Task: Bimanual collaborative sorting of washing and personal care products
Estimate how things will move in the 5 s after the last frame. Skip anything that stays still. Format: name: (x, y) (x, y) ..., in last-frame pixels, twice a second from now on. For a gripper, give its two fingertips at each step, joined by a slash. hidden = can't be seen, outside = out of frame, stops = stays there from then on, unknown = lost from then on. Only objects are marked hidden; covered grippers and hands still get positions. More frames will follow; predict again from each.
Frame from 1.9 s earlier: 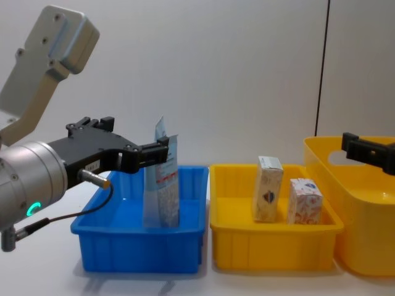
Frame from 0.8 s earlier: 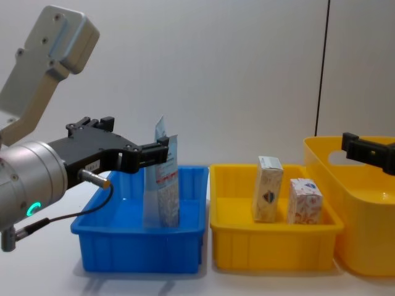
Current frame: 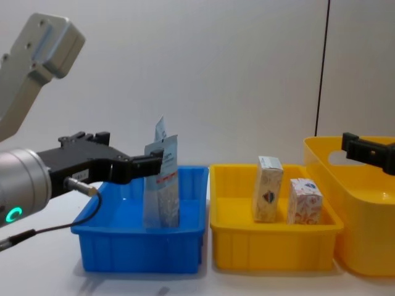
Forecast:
light blue cleanser tube: (161, 186) (161, 186) (161, 186) (161, 186) (163, 186) (166, 186) (170, 186) (171, 184) (157, 149) (157, 96) (187, 76)
left gripper: (159, 160)/(104, 139) (158, 182)/(107, 166) (171, 183)/(125, 170) (184, 178)/(139, 170) (192, 175)/(149, 170) (192, 174)/(156, 171) (187, 173)/(169, 171) (185, 171)/(172, 170) (170, 128)/(158, 128) (169, 72)/(157, 74) (198, 49)/(186, 53)

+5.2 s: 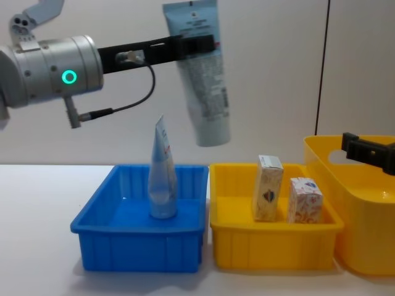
light blue cleanser tube: (201, 71) (241, 76) (259, 79) (265, 79) (267, 79) (268, 79) (266, 81) (265, 83) (268, 85) (289, 85) (330, 74)
left gripper: (212, 43)/(201, 48) (253, 45)/(240, 51) (271, 46)/(258, 53) (278, 46)/(264, 53) (280, 46)/(266, 53) (281, 46)/(267, 53) (281, 46)/(267, 53) (283, 45)/(266, 54) (290, 41)/(261, 57) (293, 39)/(260, 57) (293, 38)/(260, 57)
right gripper: (346, 143)/(394, 126) (342, 139)/(394, 127) (321, 102)/(376, 100) (297, 73)/(347, 81) (276, 94)/(329, 97) (251, 112)/(296, 105) (242, 118)/(278, 111) (243, 119)/(261, 114) (252, 119)/(264, 115) (275, 117)/(286, 113) (316, 107)/(328, 103)

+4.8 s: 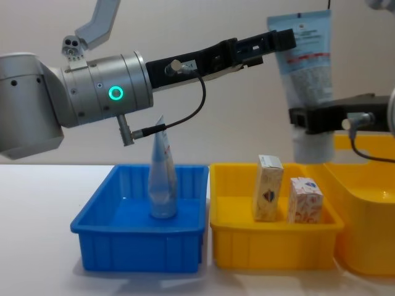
light blue cleanser tube: (306, 85) (367, 59) hidden hidden hidden (394, 117) (393, 151) (373, 191) stops
right gripper: (292, 117)/(304, 113) (352, 92)/(364, 89) outside outside outside outside (386, 141)/(394, 138) (383, 142)/(394, 136) (368, 125)/(394, 121) (346, 105)/(392, 104) (327, 112)/(375, 108)

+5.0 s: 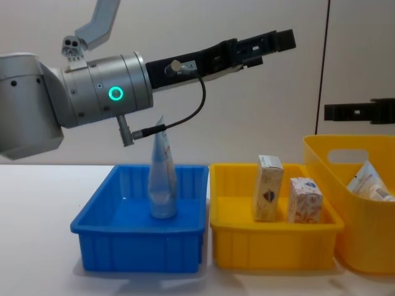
left gripper: (293, 39)/(260, 58) (279, 76)/(231, 89) (254, 112)/(211, 112) (227, 134)/(181, 125) (199, 146)/(149, 130) (174, 149)/(120, 127) (165, 148)/(109, 125) stops
right gripper: (327, 112)/(375, 108) (331, 126)/(382, 120) (341, 139)/(394, 128) (346, 143)/(394, 126) (344, 144)/(394, 129) (331, 152)/(387, 143) (305, 175)/(361, 164) (299, 203)/(355, 189) (289, 213)/(344, 199) (276, 219)/(332, 205) (272, 217)/(328, 205)

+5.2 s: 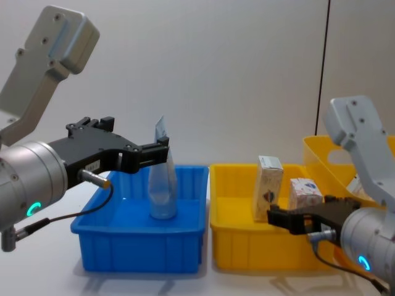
pink and white soap box: (304, 205) (304, 205) (304, 205) (304, 205) (304, 205) (304, 205) (300, 181) (292, 140) (299, 97) (362, 39) (394, 75)
right gripper: (272, 215)/(328, 203) (274, 212)/(332, 202) (277, 209)/(336, 200) (277, 209)/(336, 200) (278, 205)/(337, 198) (284, 200)/(332, 194) (287, 171)/(324, 167) (288, 127)/(316, 124) (302, 78)/(323, 77) (368, 14)/(389, 12) outside

